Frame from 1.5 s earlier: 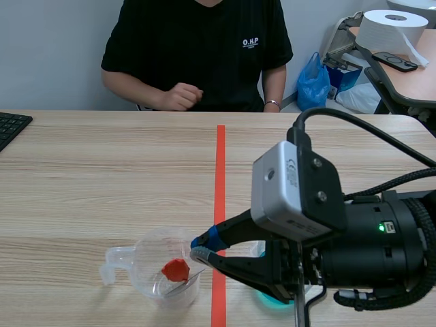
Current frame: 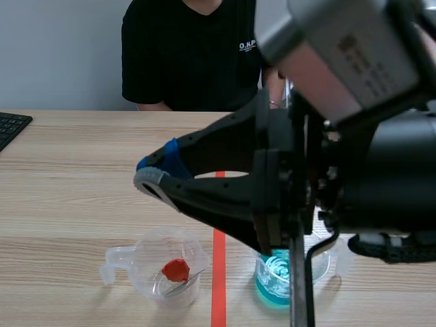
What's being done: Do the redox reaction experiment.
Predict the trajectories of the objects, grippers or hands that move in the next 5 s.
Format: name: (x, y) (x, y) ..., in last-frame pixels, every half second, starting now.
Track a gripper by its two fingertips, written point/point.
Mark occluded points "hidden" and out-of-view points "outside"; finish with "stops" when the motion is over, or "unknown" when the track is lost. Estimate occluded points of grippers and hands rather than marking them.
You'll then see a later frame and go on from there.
metal plate with red clip: (180, 279) (180, 279) (180, 279) hidden (180, 279) (180, 279) (180, 279) (180, 279) (180, 279) (181, 268) (155, 239)
robot's right gripper: (146, 175)/(146, 175) (106, 99)/(107, 98) (99, 116)/(124, 71) (33, 166)/(137, 12) (103, 227)/(162, 87) (135, 274)/(175, 153) (162, 298)/(186, 181) (171, 319)/(190, 208) (166, 289)/(179, 225) (173, 256)/(174, 253) (146, 221)/(146, 218)

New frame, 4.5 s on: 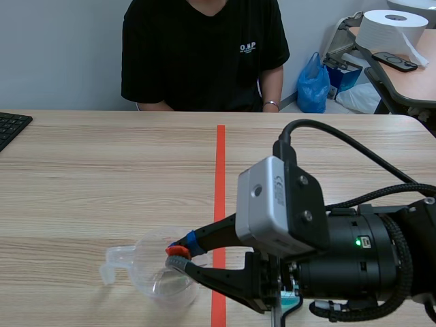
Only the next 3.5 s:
metal plate with red clip: (181, 268) (155, 239) (179, 204) (217, 169) (254, 133) (280, 132) (303, 140) (326, 149)
robot's right gripper: (173, 256)/(174, 253) (146, 221)/(146, 218) (107, 143)/(109, 139) (144, 66)/(146, 63) (236, 33)/(237, 31) (298, 62)/(299, 60) (333, 70)/(334, 68) (333, 71)/(334, 69)

